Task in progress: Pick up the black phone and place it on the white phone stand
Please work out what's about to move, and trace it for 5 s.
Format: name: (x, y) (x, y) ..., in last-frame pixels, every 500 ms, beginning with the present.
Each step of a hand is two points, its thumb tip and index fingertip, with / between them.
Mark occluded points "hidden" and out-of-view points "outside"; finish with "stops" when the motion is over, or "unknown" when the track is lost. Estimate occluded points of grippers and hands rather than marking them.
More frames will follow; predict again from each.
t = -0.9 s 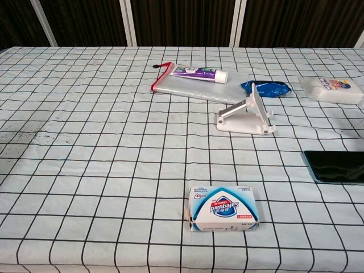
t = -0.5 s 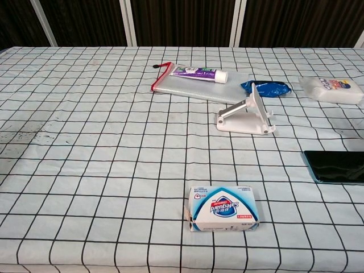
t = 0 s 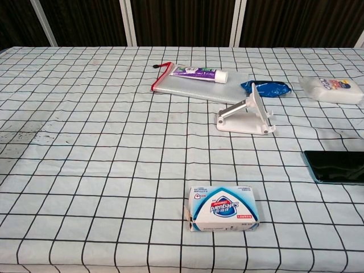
black phone: (353, 167) (353, 167) (353, 167) (353, 167) (353, 167) (353, 167) (353, 168) (347, 157) (331, 122) (310, 84) (286, 80)
black five-fingered robot hand: outside (363, 168)/(350, 132) (363, 180)/(345, 139) (360, 187)/(343, 146) (356, 187)/(342, 148) (355, 187)/(342, 152) (356, 188)/(344, 153) (350, 177)/(339, 143) (332, 141)/(327, 111) (306, 99)/(310, 77) (281, 91)/(287, 77)

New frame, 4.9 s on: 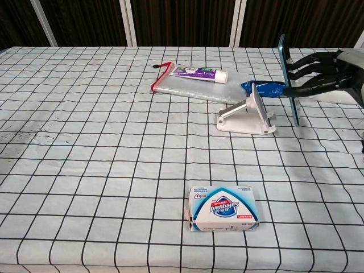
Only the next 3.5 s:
black phone: (289, 80) (274, 78) (266, 81) (264, 85) (258, 88) (254, 90) stops
black five-fingered robot hand: (284, 92)/(290, 77) (269, 87)/(274, 74) (263, 89)/(267, 78) (260, 93)/(265, 82) (257, 101)/(267, 81) (255, 109)/(270, 78) (289, 119)/(304, 83) outside

